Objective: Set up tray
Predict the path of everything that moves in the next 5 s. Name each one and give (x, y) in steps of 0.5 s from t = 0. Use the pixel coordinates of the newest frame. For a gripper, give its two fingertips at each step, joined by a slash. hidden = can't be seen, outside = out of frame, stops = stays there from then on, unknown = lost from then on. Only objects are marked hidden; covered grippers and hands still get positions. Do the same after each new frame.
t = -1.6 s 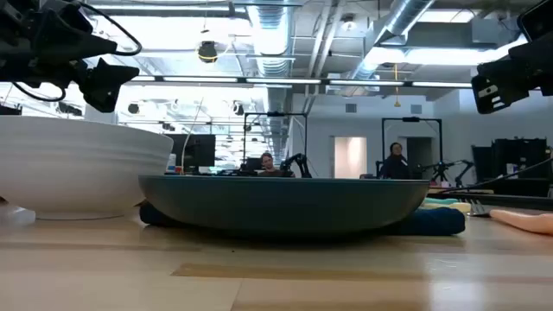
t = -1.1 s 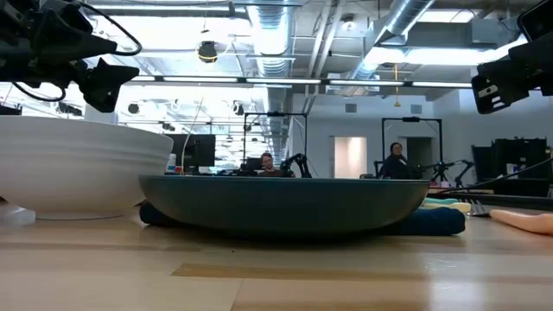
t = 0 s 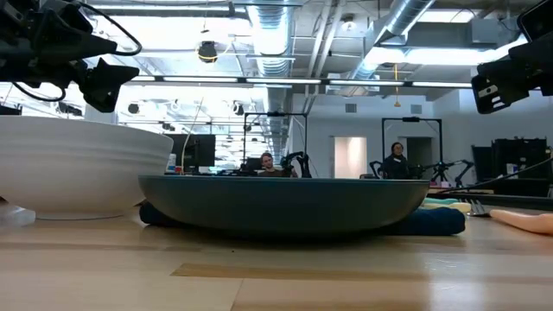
robot's left gripper: (136, 73)/(115, 51) (136, 73)/(115, 51) (136, 72)/(115, 51) (136, 72)/(115, 51) (136, 72)/(115, 51) (137, 73)/(117, 53) (141, 75)/(124, 55) (140, 56)/(120, 39) (146, 83)/(132, 69) (152, 83)/(152, 72) (143, 58)/(123, 43)
robot's right gripper: (509, 58)/(483, 72) (509, 58)/(483, 72) (509, 58)/(483, 71) (509, 58)/(483, 72) (509, 58)/(483, 71) (509, 58)/(483, 71) (509, 58)/(483, 72) (478, 50)/(460, 52) outside outside (404, 26)/(412, 32)

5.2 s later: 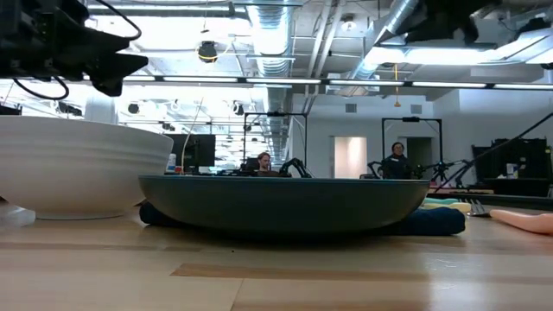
robot's left gripper: (146, 61)/(129, 47) (147, 63)/(131, 49) (147, 63)/(131, 49) (147, 63)/(131, 49) (147, 47)/(131, 29) (151, 44)/(146, 27) (143, 51)/(149, 40) (123, 83)/(115, 82) (109, 99)/(97, 99) (93, 122)/(81, 120) (89, 134)/(81, 136)
robot's right gripper: (394, 38)/(402, 43) (413, 95)/(422, 98) (408, 125)/(418, 128) (343, 125)/(346, 128) (310, 73)/(309, 79) (312, 15)/(313, 24) (311, 40)/(313, 46) (314, 69)/(315, 74) (315, 74)/(316, 78) (316, 79)/(317, 83) (316, 79)/(317, 83)

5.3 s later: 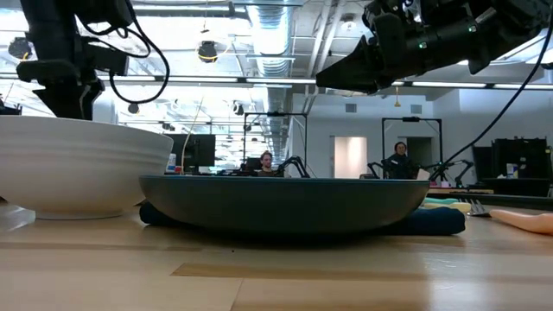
white mug: hidden hidden hidden hidden hidden (120, 140) (177, 101) (200, 109) (213, 151) (199, 162) (199, 166)
robot's left gripper: (89, 136)/(81, 138) (86, 147)/(77, 152) (83, 153)/(75, 159) (80, 155)/(78, 157) (79, 156)/(79, 156) (99, 130)/(98, 130) (169, 84)/(169, 84) (190, 103)/(190, 103) (199, 144)/(199, 144) (191, 151)/(190, 151) (189, 156)/(189, 156)
robot's right gripper: (317, 80)/(317, 84) (317, 82)/(318, 86) (317, 82)/(318, 86) (318, 83)/(318, 87) (318, 83)/(318, 87) (318, 83)/(318, 87) (318, 85)/(319, 88) (317, 85)/(318, 88) (318, 90)/(319, 93) stops

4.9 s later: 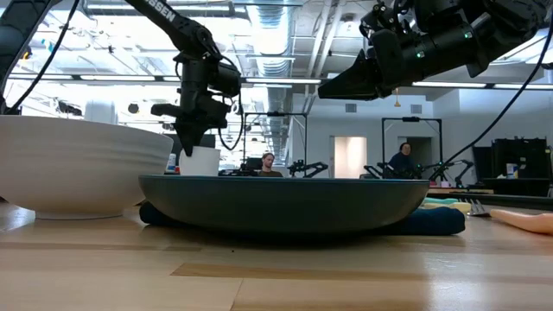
robot's left gripper: (189, 156)/(189, 156) (194, 156)/(193, 156) (194, 156)/(193, 156) (195, 156)/(193, 156) (196, 156)/(191, 156) (196, 155)/(190, 156) (187, 152)/(180, 151) (227, 48)/(219, 35) outside outside outside
robot's right gripper: (319, 93)/(320, 95) (319, 93)/(320, 95) (319, 94)/(320, 96) (319, 94)/(320, 96) (319, 94)/(320, 96) (319, 94)/(320, 97) (319, 94)/(320, 96) (318, 108)/(319, 111) (315, 118)/(316, 120) (324, 117)/(324, 123) (318, 101)/(317, 108)

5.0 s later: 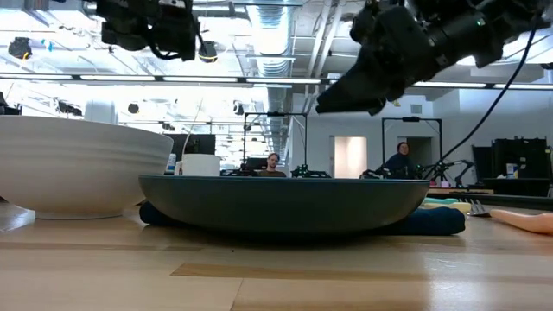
robot's left gripper: outside outside (277, 12)/outside (223, 17)/(219, 3) (171, 16)/(161, 4) (160, 27)/(146, 16) (158, 32)/(142, 20) stops
robot's right gripper: (318, 101)/(317, 108) (316, 73)/(314, 83) (320, 40)/(315, 55) (334, 77)/(330, 90) (334, 94)/(334, 106) (337, 105)/(340, 120) (325, 146)/(330, 153) (309, 175)/(314, 179) (309, 175)/(315, 181) (315, 182)/(321, 188) (320, 186)/(320, 186)

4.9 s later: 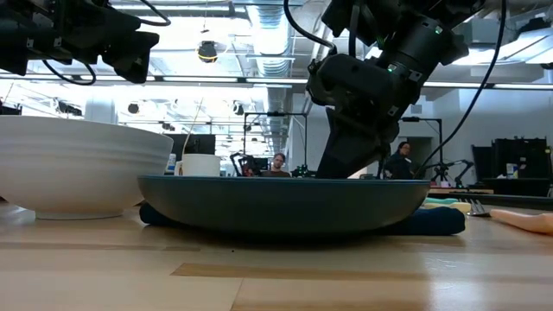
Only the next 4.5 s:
dark teal plate: (283, 206) (298, 207) (320, 178) (289, 136) (252, 143) (229, 154) (226, 165) (220, 175) (219, 179) (218, 181)
robot's right gripper: (319, 185)/(321, 187) (320, 186)/(321, 186) (318, 160)/(318, 160) (296, 123)/(296, 123) (283, 137)/(283, 137) (263, 155)/(263, 155) (258, 166)/(258, 166) (256, 166)/(256, 166) (255, 175)/(255, 175) (254, 174)/(255, 175)

